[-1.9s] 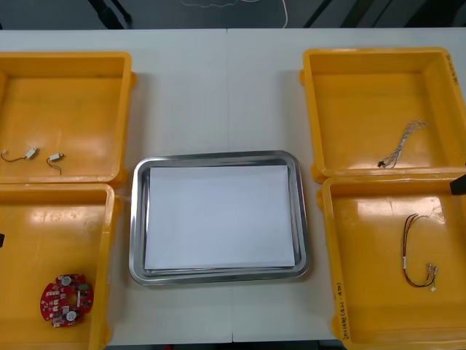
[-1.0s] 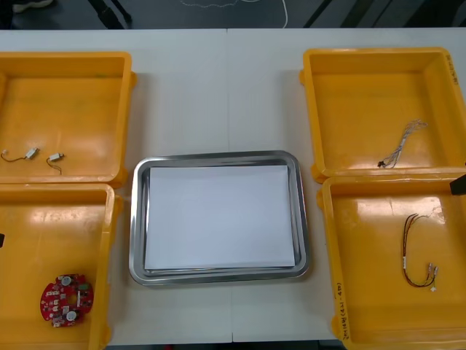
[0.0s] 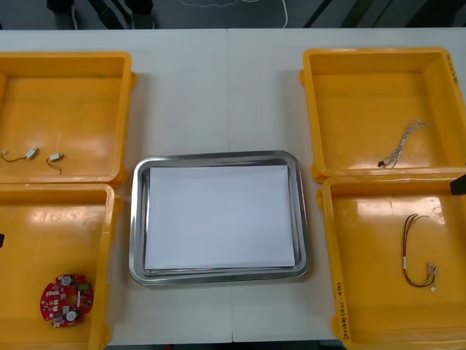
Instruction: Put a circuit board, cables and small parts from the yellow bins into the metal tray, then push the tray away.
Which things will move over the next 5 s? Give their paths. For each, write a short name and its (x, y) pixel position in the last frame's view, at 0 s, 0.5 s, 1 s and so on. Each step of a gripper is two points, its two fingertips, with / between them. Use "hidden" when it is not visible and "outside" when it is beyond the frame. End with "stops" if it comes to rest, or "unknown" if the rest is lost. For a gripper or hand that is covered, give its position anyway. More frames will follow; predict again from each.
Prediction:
robot's left gripper: (5, 239)/outside (5, 239)/outside (5, 239)/outside (5, 239)/outside (5, 239)/outside (11, 242)/outside (31, 247)/(1, 246) (47, 255)/(18, 255) (60, 265)/(31, 264) (73, 261)/(47, 261) (77, 270)/(51, 269)
robot's right gripper: (447, 193)/outside (447, 193)/outside (447, 193)/outside (447, 193)/outside (447, 193)/outside (447, 193)/outside (449, 210)/outside (449, 236)/outside (433, 242)/(461, 246) (414, 248)/(440, 251) (403, 249)/(428, 253)

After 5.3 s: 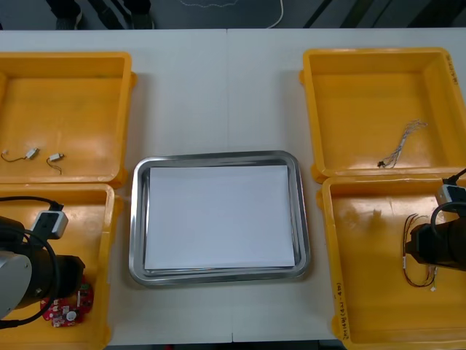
red circuit board: (67, 300) (67, 300) (67, 300) (67, 300) (64, 300) (61, 299) (52, 295) (38, 286) (39, 278) (40, 271) (40, 271)
multicoloured cable harness: (418, 254) (418, 254) (418, 254) (418, 254) (419, 254) (419, 254) (418, 248) (413, 232) (401, 219) (388, 206) (382, 208)
robot's left gripper: (80, 274)/(54, 272) (83, 278)/(57, 276) (82, 278)/(57, 276) (80, 279)/(59, 277) (75, 280)/(65, 279) (73, 280)/(66, 280) (61, 274)/(54, 274) (42, 260)/(35, 261) (42, 252)/(36, 252) (53, 252)/(27, 253) (47, 244)/(21, 244)
robot's right gripper: (402, 250)/(428, 254) (395, 251)/(420, 256) (389, 254)/(412, 258) (388, 255)/(411, 260) (389, 256)/(404, 259) (395, 256)/(396, 256) (405, 261)/(406, 261) (404, 233)/(405, 233) (397, 222)/(398, 222) (378, 209)/(379, 209) (363, 212)/(364, 212)

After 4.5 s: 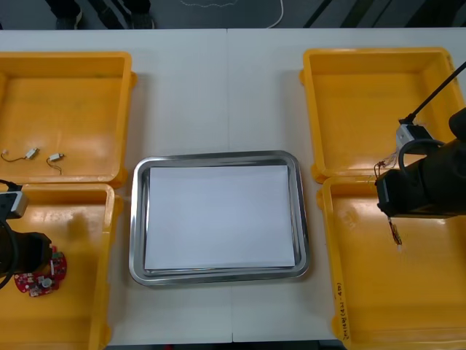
red circuit board: (40, 271) (40, 271) (40, 271) (40, 271) (40, 271) (40, 271) (40, 271) (40, 271) (40, 271) (40, 277) (40, 282)
multicoloured cable harness: (388, 206) (382, 208) (376, 210) (370, 211) stops
robot's left gripper: (53, 252)/(27, 253) (47, 244)/(21, 244) (44, 261)/(23, 247) (45, 261)/(32, 240) (59, 258)/(54, 235) (67, 258)/(61, 235) (64, 265)/(58, 242) (60, 267)/(54, 244) (64, 271)/(59, 249) (67, 269)/(64, 255) (64, 263)/(63, 260)
robot's right gripper: (378, 209)/(379, 209) (363, 212)/(364, 212) (366, 209)/(367, 209) (359, 211)/(360, 211) stops

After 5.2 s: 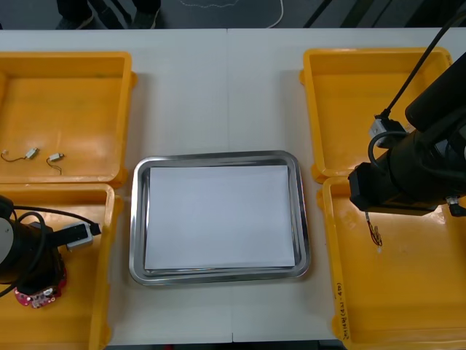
red circuit board: (39, 281) (15, 278) (15, 266) (42, 244) (86, 230) (125, 235) (150, 241) (158, 247) (172, 248) stops
robot's left gripper: (64, 263)/(63, 259) (36, 254)/(35, 250) (27, 238)/(25, 234) (42, 218)/(39, 216) (82, 201)/(78, 200) (127, 214)/(123, 214) (145, 222)/(141, 222) (151, 231)/(148, 230) (169, 225)/(166, 225) (173, 227)/(169, 227) (173, 228)/(169, 227)

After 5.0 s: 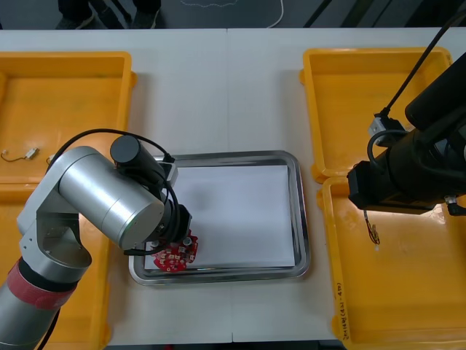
multicoloured cable harness: (366, 209) (366, 209) (363, 206) (354, 201) (336, 195) (302, 189) (274, 191) (258, 203) (248, 222) (243, 231) (241, 237)
robot's left gripper: (173, 228)/(169, 227) (182, 229)/(160, 225) (180, 224)/(156, 218) (161, 182)/(135, 176) (119, 141)/(93, 139) (80, 117)/(53, 119) (42, 112)/(14, 113) (25, 119)/outside (20, 126)/outside (33, 142)/(13, 135) (44, 153)/(25, 147)
robot's right gripper: (357, 207)/(358, 207) (357, 207)/(358, 207) (355, 206)/(356, 206) (349, 205)/(351, 205) (326, 201)/(327, 201) (295, 196)/(296, 195) (269, 200)/(270, 199) (259, 210)/(260, 209) (250, 229)/(250, 228) (242, 243)/(242, 242) (241, 247)/(241, 246)

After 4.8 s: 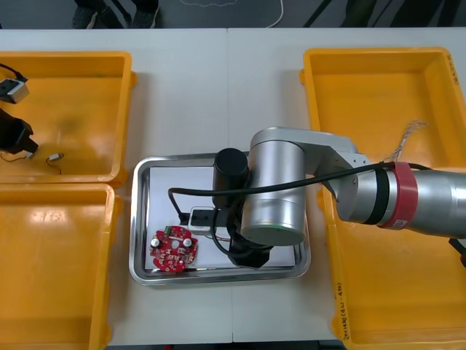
small silver part with wire: (23, 155) (23, 155) (22, 154) (22, 153) (20, 145) (16, 130) (17, 122) (34, 120) (74, 131) (119, 160) (141, 181)
robot's left gripper: (40, 149)/(20, 143) (48, 157)/(30, 151) (48, 159)/(29, 153) (41, 155)/(37, 154) (38, 141)/(33, 140) (37, 126)/(32, 125) (37, 121)/(31, 120) (51, 116)/(45, 116) (94, 121)/(88, 121) (136, 149)/(130, 150) (152, 175)/(146, 176)
robot's right gripper: (243, 245)/(243, 244) (239, 250)/(239, 249) (238, 263)/(241, 238) (239, 261)/(241, 236) (245, 218)/(251, 193) (283, 175)/(292, 154) (337, 138)/(352, 122) (377, 120)/(394, 108) (392, 113)/(413, 106) (409, 117)/(432, 117) (394, 129)/(415, 132)

